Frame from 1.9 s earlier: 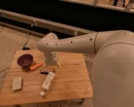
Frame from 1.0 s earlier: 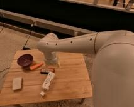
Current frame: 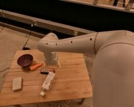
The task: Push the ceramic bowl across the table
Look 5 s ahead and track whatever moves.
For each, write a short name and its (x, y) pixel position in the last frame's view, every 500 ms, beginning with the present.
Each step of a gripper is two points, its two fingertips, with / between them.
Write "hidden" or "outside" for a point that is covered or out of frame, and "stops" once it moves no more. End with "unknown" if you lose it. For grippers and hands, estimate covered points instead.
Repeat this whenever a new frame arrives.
robot's right gripper: (47, 71)/(60, 69) (47, 71)/(60, 69) (47, 71)/(60, 69) (47, 71)/(60, 69) (45, 69)/(58, 67) (38, 70)/(49, 63) (36, 71)/(48, 63) (36, 71)/(47, 63) (34, 72)/(44, 63) (31, 72)/(40, 64) (29, 72)/(37, 64)

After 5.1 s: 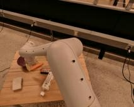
dark purple ceramic bowl: (25, 61) (25, 61) (24, 60) (23, 59) (22, 58) (21, 58) (15, 56) (14, 54) (15, 54) (13, 56) (11, 58)
robot's right gripper: (29, 71)/(37, 63) (27, 70)/(35, 62) (26, 68)/(34, 61) (25, 67)/(33, 60) (25, 66)/(32, 58) (24, 66)/(31, 58) (16, 60)/(23, 52) (9, 52)/(16, 44) (15, 51)/(23, 44) (16, 51)/(23, 43) (17, 57)/(24, 49)

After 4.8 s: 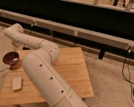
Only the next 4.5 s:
robot's right gripper: (16, 54)/(24, 47) (17, 61)/(24, 53) (15, 66)/(21, 58) (13, 68)/(19, 59) (6, 64)/(12, 56) (9, 58)/(16, 50) stops

